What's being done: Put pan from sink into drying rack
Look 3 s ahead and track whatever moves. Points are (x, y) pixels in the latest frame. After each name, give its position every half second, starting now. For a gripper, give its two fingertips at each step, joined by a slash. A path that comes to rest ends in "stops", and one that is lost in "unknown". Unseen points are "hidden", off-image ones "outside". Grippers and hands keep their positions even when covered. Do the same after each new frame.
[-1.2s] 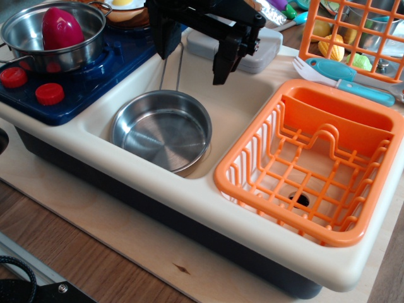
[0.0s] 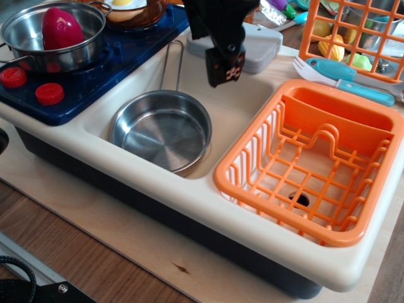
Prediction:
small steel pan with wire handle: (162, 128) (161, 128) (161, 129) (161, 128) (158, 129) (178, 98) (198, 67)
black robot gripper: (213, 68)/(221, 85) (200, 87)/(196, 114) (186, 98)/(177, 131) (196, 100)/(190, 128) (192, 128)/(187, 141) (200, 72)/(197, 83) (208, 17)/(207, 25)

